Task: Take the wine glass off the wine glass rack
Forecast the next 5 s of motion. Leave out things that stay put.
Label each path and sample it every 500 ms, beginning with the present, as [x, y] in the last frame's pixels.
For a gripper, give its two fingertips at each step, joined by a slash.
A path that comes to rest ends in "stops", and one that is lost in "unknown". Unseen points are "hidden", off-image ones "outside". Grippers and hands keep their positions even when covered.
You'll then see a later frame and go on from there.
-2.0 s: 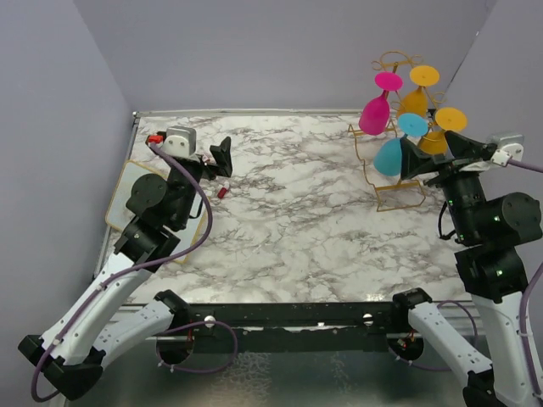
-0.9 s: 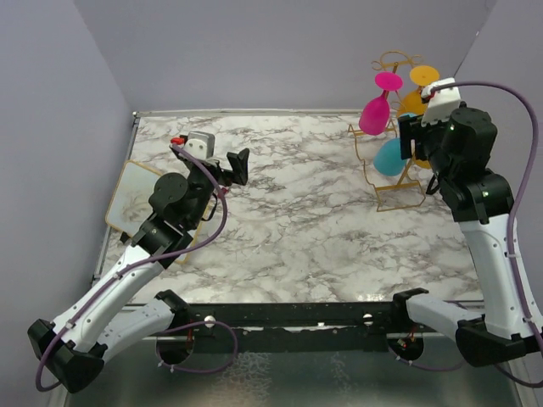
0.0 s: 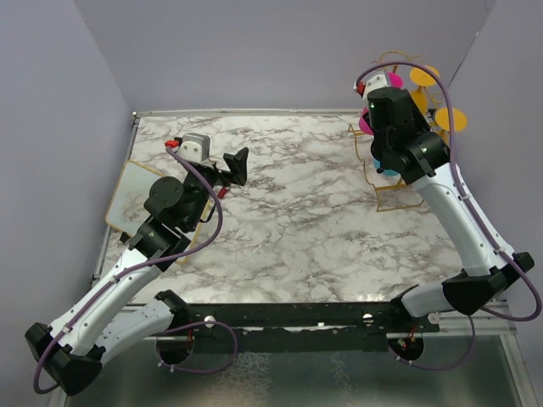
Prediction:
blue wine glass: [396, 148] [396, 148] [396, 148] [396, 148] [395, 146] [395, 145] [395, 145] [389, 143] [385, 142] [336, 142] [276, 138]
robot's right gripper: [401, 129]/[420, 118] [398, 126]/[410, 118] [398, 127]/[406, 121] [400, 125]/[405, 121] [399, 128]/[404, 124] [401, 125]/[403, 124] [404, 124]/[405, 123] [398, 122]/[399, 121] [393, 123]/[394, 122] [361, 116]/[362, 116] [308, 130]/[309, 130]

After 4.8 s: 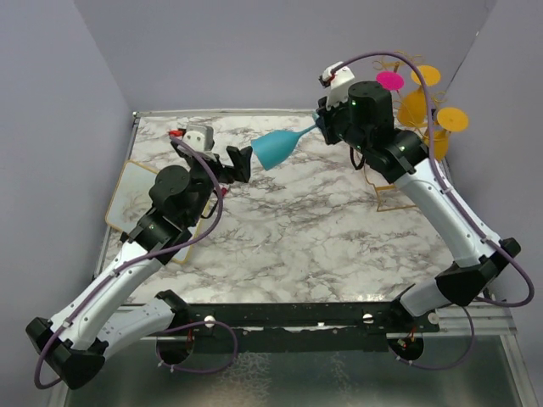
blue wine glass: [283, 144] [261, 125] [255, 114] [257, 112] [258, 110] [259, 109] [259, 108] [257, 107] [253, 114] [252, 132] [253, 138]
robot's left gripper: [215, 140]/[250, 147] [193, 147]/[225, 146] [222, 141]/[253, 142] [243, 122]/[273, 123] [247, 103]/[279, 105] [244, 98]/[278, 103] [244, 95]/[274, 99] [242, 94]/[272, 99] [248, 102]/[277, 108] [246, 125]/[269, 130] [239, 123]/[261, 125]
robot's right gripper: [319, 121]/[320, 120] [302, 125]/[302, 125] [291, 132]/[291, 133] [290, 134]/[290, 135] [290, 134]/[290, 135] [290, 134]/[290, 135] [290, 134]/[290, 135] [291, 129]/[293, 142] [352, 115]/[373, 114] [422, 139]/[459, 133] [422, 141]/[461, 138]

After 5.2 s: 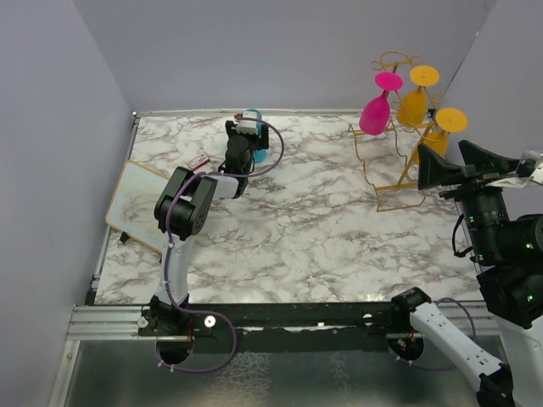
robot's left gripper: [241, 123]/[262, 126] [238, 124]/[265, 128] [234, 129]/[261, 132] [227, 139]/[255, 138] [231, 140]/[259, 144] [248, 160]/[278, 177] [245, 162]/[276, 179] stops
robot's right gripper: [422, 142]/[460, 138] [421, 144]/[459, 140] [428, 149]/[466, 145] [412, 148]/[451, 140] [368, 130]/[401, 118] [373, 101]/[399, 89] [370, 87]/[391, 76] [372, 90]/[386, 81] [374, 85]/[384, 78] [374, 86]/[381, 80] [378, 83]/[383, 79]

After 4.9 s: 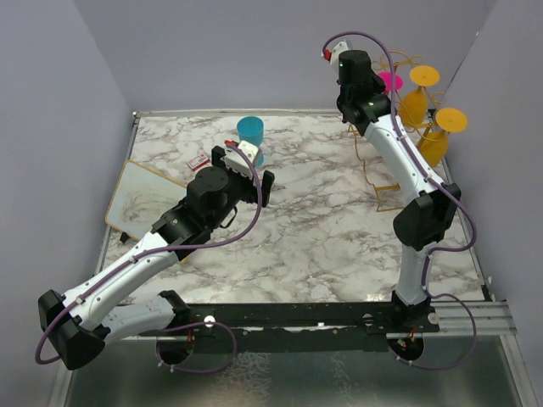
pink wine glass: [375, 102] [375, 101] [374, 101] [371, 101] [367, 99] [350, 102] [316, 92] [286, 98] [274, 108] [270, 114] [268, 117]
robot's left gripper: [241, 160]/[273, 177] [241, 160]/[273, 177] [241, 160]/[273, 177] [242, 160]/[273, 177] [242, 161]/[273, 177] [239, 160]/[271, 175] [226, 160]/[258, 171] [232, 147]/[259, 154] [243, 133]/[264, 144] [251, 107]/[274, 131] [255, 95]/[284, 124]
robot's right gripper: [377, 84]/[382, 80] [380, 81]/[382, 79] [381, 81]/[382, 80] [377, 81]/[378, 80] [373, 79]/[373, 78] [356, 81]/[356, 80] [357, 74]/[358, 73] [325, 106]/[326, 106] [316, 126]/[316, 126] [308, 134]/[308, 135] [306, 138]/[306, 139]

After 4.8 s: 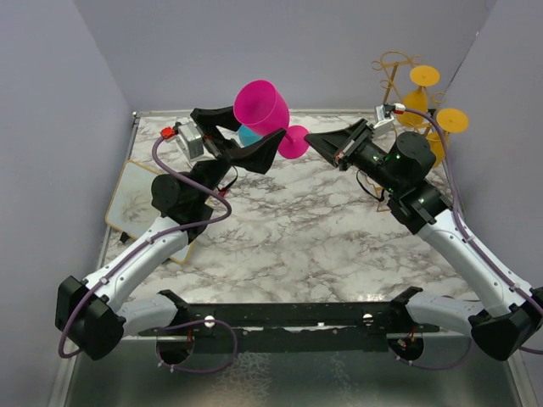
pink wine glass: [268, 116] [267, 117] [266, 118] [264, 119] [262, 142] [261, 158] [256, 164] [251, 165] stops
robot's left gripper: [256, 98]/[282, 126] [258, 92]/[287, 122] [262, 94]/[287, 121] [260, 96]/[285, 120] [255, 118]/[281, 138] [256, 148]/[280, 159] [244, 152]/[268, 158] [239, 153]/[262, 158] [235, 156]/[262, 161] [233, 158]/[262, 163] [231, 157]/[258, 161]
robot's right gripper: [306, 138]/[306, 138] [305, 139]/[305, 140] [305, 141]/[305, 141] [308, 134]/[312, 146] [390, 127]/[411, 129] [459, 160]/[495, 150] [485, 167]/[528, 161] [477, 164]/[521, 159] [476, 164]/[518, 159] [471, 165]/[512, 160] [421, 154]/[463, 146]

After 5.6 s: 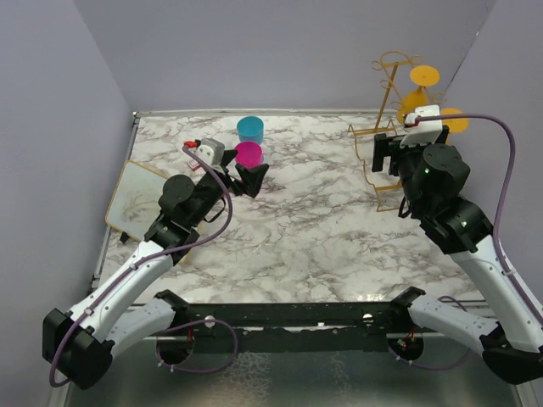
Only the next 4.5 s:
yellow wine glass: [437, 141] [437, 141] [437, 141] [437, 141] [437, 141] [437, 141] [436, 140] [445, 134] [448, 136] [450, 133]
robot's left gripper: [239, 150]/[267, 164] [246, 165]/[274, 186] [248, 171]/[277, 193] [250, 173]/[279, 197] stops
robot's right gripper: [380, 141]/[417, 136] [419, 92]/[457, 98] [471, 108]/[490, 123] [469, 124]/[475, 138] [469, 124]/[472, 134] [466, 119]/[467, 125] [461, 117]/[462, 122] [467, 113]/[467, 114] [471, 113]/[471, 114] [475, 111]/[475, 111]

